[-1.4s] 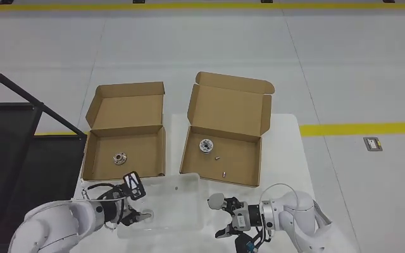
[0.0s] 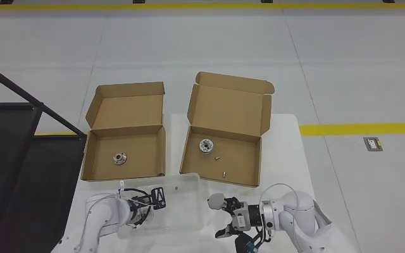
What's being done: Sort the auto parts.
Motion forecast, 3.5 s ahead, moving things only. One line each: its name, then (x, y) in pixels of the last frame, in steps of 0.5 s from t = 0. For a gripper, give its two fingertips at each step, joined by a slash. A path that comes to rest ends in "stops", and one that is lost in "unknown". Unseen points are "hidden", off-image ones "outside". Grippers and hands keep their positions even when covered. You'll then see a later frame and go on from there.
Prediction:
translucent white plastic ring: (146, 215) (148, 213) (149, 212) (143, 197) (136, 181) (129, 165) (128, 158) (130, 156)
robot's left gripper: (146, 201)/(148, 220) (148, 203)/(149, 217) (153, 208)/(153, 208) (164, 200)/(164, 200) (151, 182)/(151, 182) (129, 160)/(130, 160) (128, 154)/(128, 154) (126, 148)/(139, 157)

